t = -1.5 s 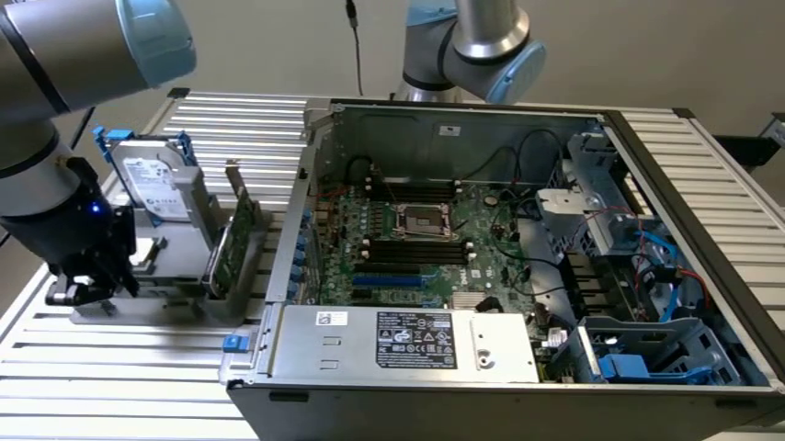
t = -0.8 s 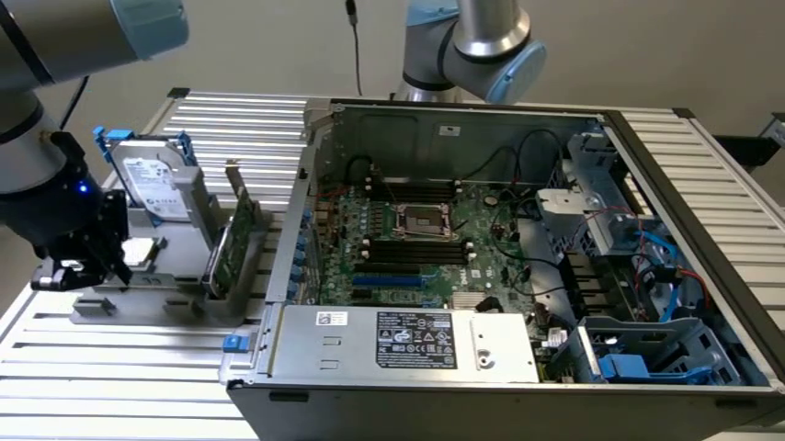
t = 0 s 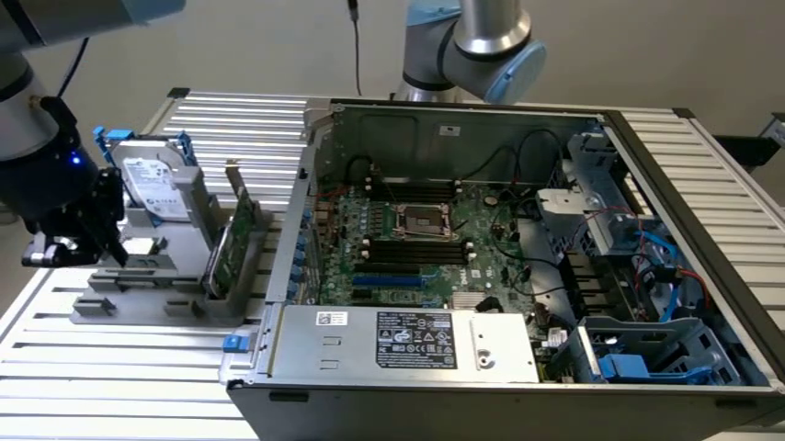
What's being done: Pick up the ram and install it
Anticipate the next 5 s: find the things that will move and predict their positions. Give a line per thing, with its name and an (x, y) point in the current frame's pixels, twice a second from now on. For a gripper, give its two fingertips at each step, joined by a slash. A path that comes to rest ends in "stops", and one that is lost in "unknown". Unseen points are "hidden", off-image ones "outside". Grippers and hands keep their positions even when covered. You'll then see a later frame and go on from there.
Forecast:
green RAM stick: (113, 260) (114, 248) (115, 236) (123, 224) (132, 212) (142, 199) (152, 187) (162, 174) (174, 163) (192, 160) (210, 156)
gripper: (117, 258)/(115, 261) (117, 245)/(115, 248) (123, 233)/(121, 236) (131, 221)/(130, 224) (141, 209)/(139, 212) (151, 196)/(149, 199) (161, 182)/(160, 185) (173, 170)/(171, 173) (186, 159)/(184, 162) (202, 152)/(200, 155) (222, 150)/(220, 153)

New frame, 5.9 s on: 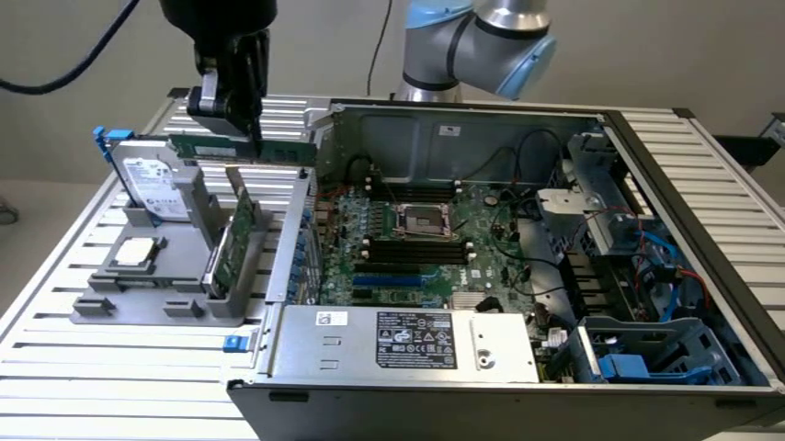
green RAM stick: (243, 149) (266, 149) (290, 149) (313, 149) (337, 149) (358, 148) (378, 146) (399, 144) (419, 142) (425, 145) (427, 148)
gripper: (257, 149)/(256, 152) (278, 149)/(278, 152) (301, 149)/(300, 152) (325, 149)/(324, 152) (349, 149)/(348, 152) (373, 149)/(373, 152) (396, 148)/(396, 150) (415, 144)/(415, 147) (427, 141)/(427, 144) (430, 143)/(430, 146) (431, 148)/(431, 151)

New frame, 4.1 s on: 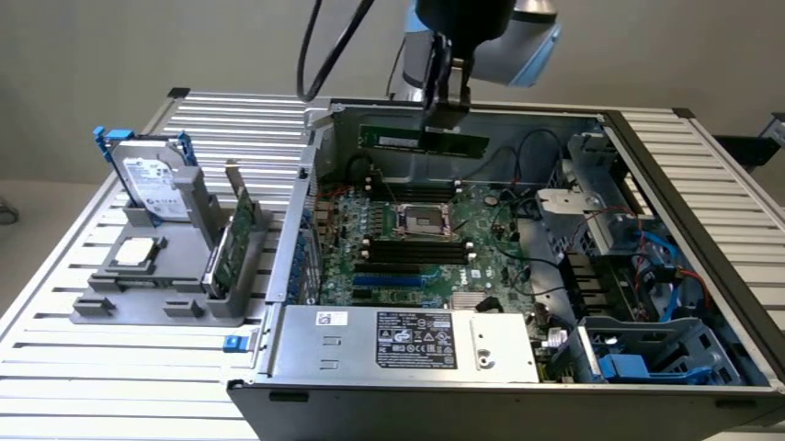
green RAM stick: (423, 142) (425, 145) (427, 149) (430, 152) (430, 155) (430, 159) (430, 163) (430, 167) stops
gripper: (428, 141)/(428, 144) (430, 144)/(431, 147) (431, 149)/(431, 152) (433, 151)/(433, 154) (438, 153)/(439, 155) (440, 157)/(440, 159) (436, 161)/(436, 164) (435, 167)/(435, 169) stops

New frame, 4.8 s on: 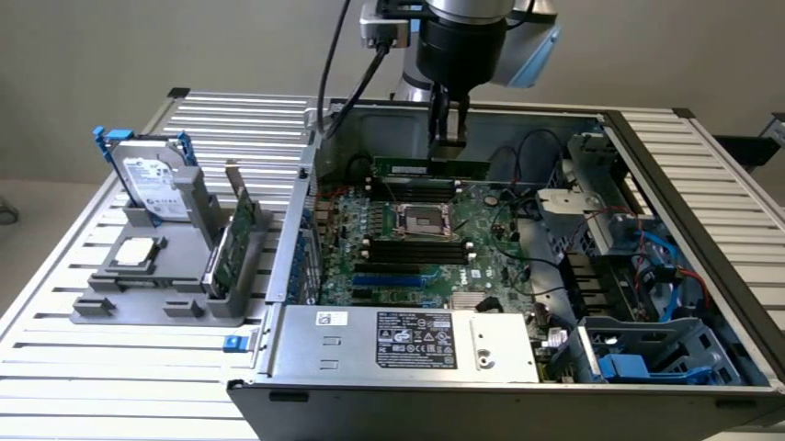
green RAM stick: (430, 169) (429, 172) (428, 175) (427, 179) (425, 183) (423, 189) (424, 195) (424, 201) (423, 208) (423, 214) (422, 220)
gripper: (435, 168)/(435, 170) (435, 168)/(435, 170) (432, 171)/(433, 173) (429, 176)/(429, 179) (428, 182)/(428, 184) (427, 188)/(427, 190) (427, 194)/(427, 196) (426, 200)/(426, 203) (426, 206)/(426, 209) (426, 213)/(426, 215) (426, 219)/(426, 221)

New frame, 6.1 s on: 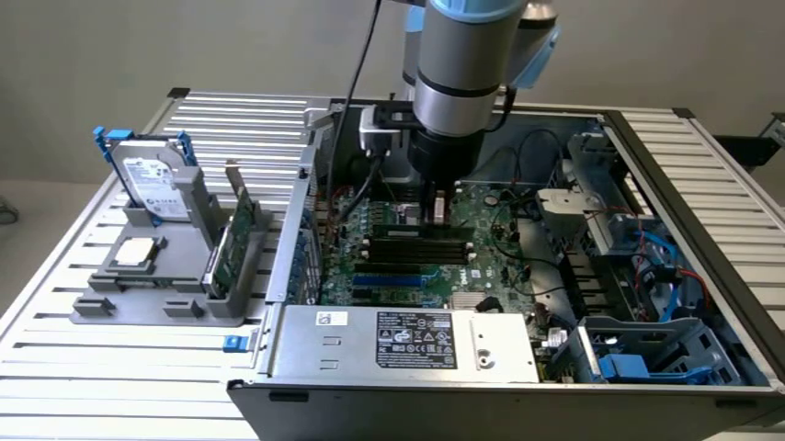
green RAM stick: (422, 233) (422, 237) (421, 240) (421, 243) (421, 246) stops
gripper: (426, 231)/(426, 234) (425, 235)/(425, 238) (425, 238)/(425, 241) (424, 242)/(424, 244) stops

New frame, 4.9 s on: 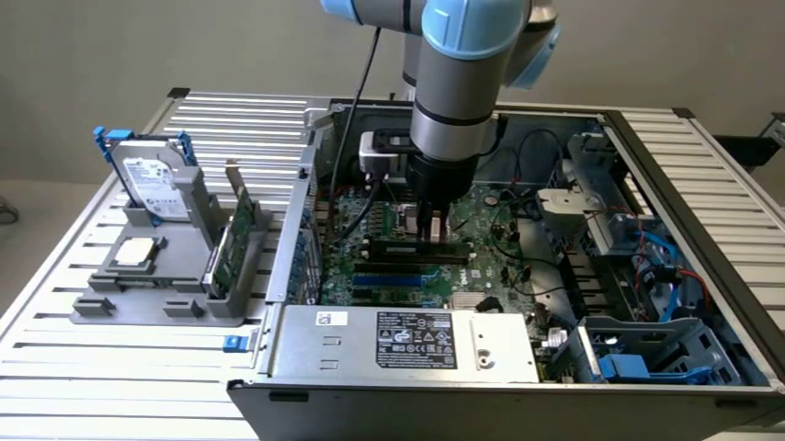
gripper: (423, 248)/(423, 250) (423, 248)/(423, 250) (422, 248)/(423, 250) (422, 248)/(422, 250) (422, 248)/(422, 251) (422, 248)/(422, 251) (422, 249)/(422, 251) (422, 249)/(422, 251) (421, 245)/(422, 255) (422, 238)/(422, 252) (420, 231)/(421, 245)

